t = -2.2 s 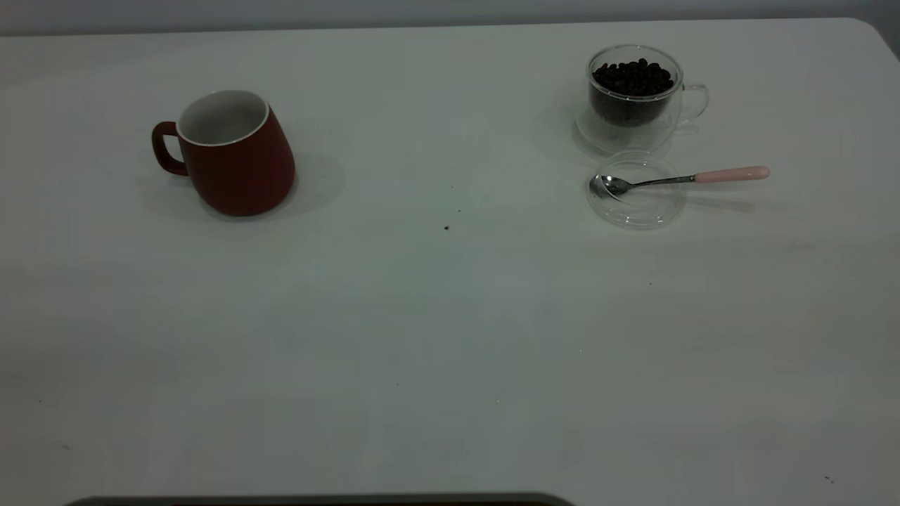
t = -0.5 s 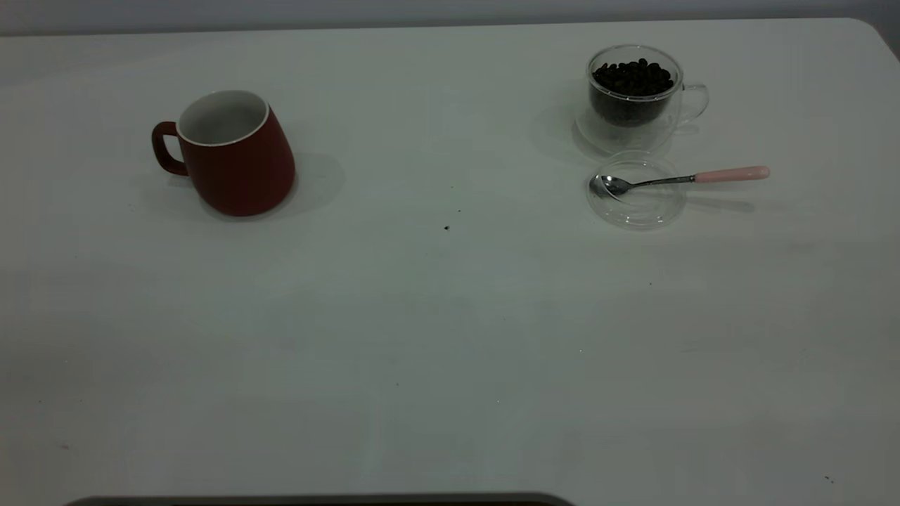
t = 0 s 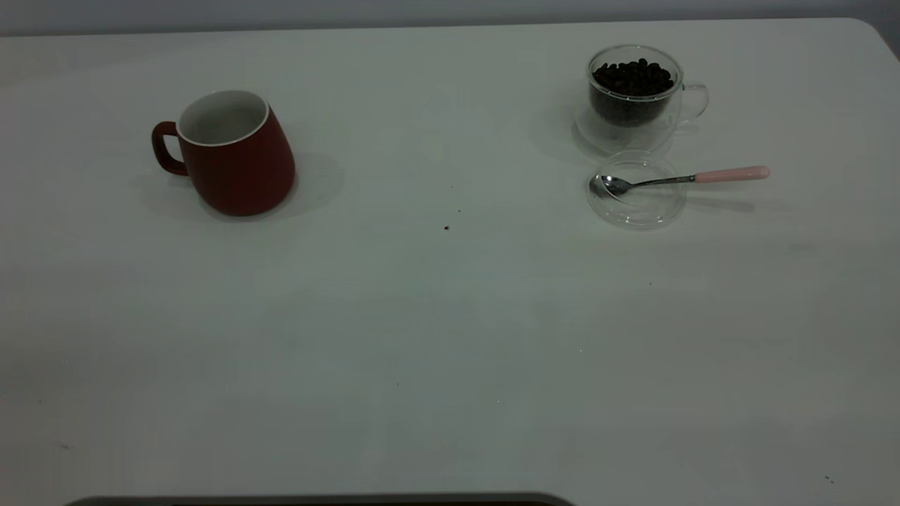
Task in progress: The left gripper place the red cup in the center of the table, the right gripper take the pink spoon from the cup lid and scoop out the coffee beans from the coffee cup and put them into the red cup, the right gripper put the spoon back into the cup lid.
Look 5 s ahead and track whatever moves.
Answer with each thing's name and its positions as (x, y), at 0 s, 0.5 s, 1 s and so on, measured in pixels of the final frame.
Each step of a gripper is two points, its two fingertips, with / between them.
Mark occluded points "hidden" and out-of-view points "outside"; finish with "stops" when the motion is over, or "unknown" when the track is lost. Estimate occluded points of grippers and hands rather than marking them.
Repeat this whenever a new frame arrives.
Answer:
red cup: (231, 153) (231, 153) (231, 153) (231, 153) (231, 153) (231, 153) (231, 153) (236, 151) (241, 149) (297, 151) (363, 153)
robot's left gripper: outside outside outside outside outside (89, 87)/(105, 110) (178, 78)/(184, 110) (162, 90)/(161, 119) (184, 141)/(182, 168) (295, 137)/(291, 170) (349, 136)/(348, 170)

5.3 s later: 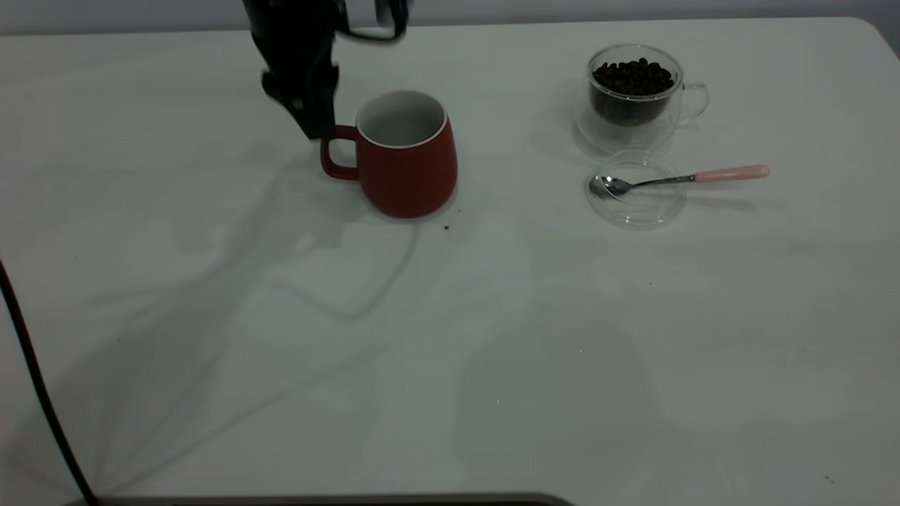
robot's left gripper: (327, 104)/(328, 138) outside outside outside outside outside outside outside stops
robot's right gripper: outside outside outside outside outside outside outside outside outside outside (881, 90)/outside

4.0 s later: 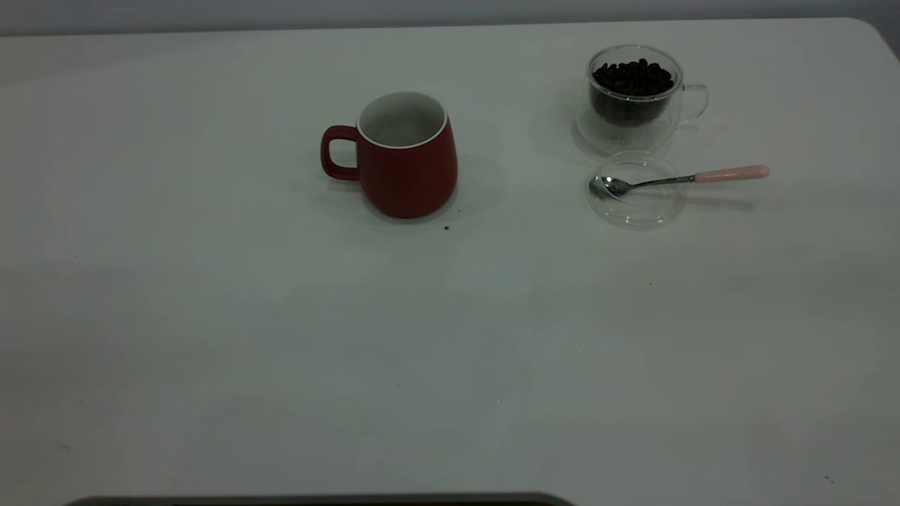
pink-handled spoon: (679, 179) (679, 179) (679, 179) (679, 179) (679, 179) (686, 172) (717, 137) (748, 103) (729, 89) (707, 77) (697, 71)
robot's right gripper: outside outside (881, 90)/outside (802, 121)/(833, 159) (762, 137)/(780, 178) (728, 148)/(743, 190) (727, 165)/(734, 183) (808, 87)/(811, 94) outside (754, 52)/(757, 59) (743, 61)/(746, 69)

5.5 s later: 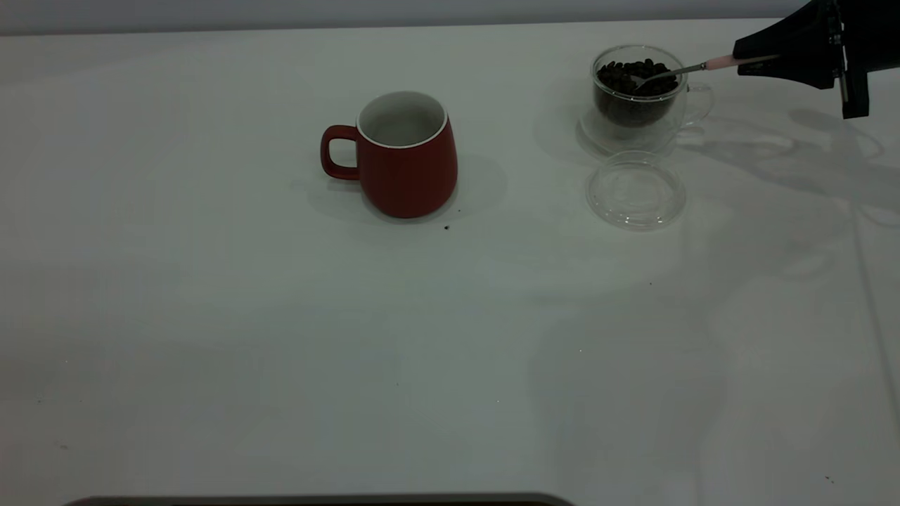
pink-handled spoon: (693, 69) (717, 49) (714, 35) (610, 30) (499, 59) (460, 92) (487, 28) (694, 79) (706, 148) (699, 164) (695, 173)
robot's right gripper: (742, 55)/(744, 63) (784, 41)/(786, 50) (774, 27)/(774, 37) (671, 11)/(672, 22) (554, 37)/(557, 46) (510, 63)/(515, 69) outside (770, 40)/(773, 46) (767, 119)/(771, 126) (755, 144)/(759, 151) (747, 150)/(759, 170)

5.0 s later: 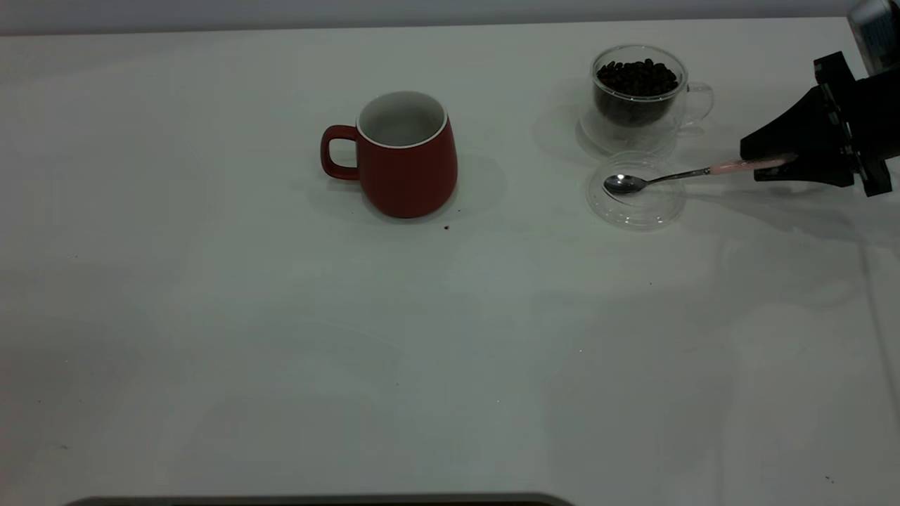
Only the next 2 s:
pink-handled spoon: (695, 173) (683, 178) stops
robot's right gripper: (747, 150)/(759, 170) (741, 138)/(765, 167) outside/(736, 29) outside outside

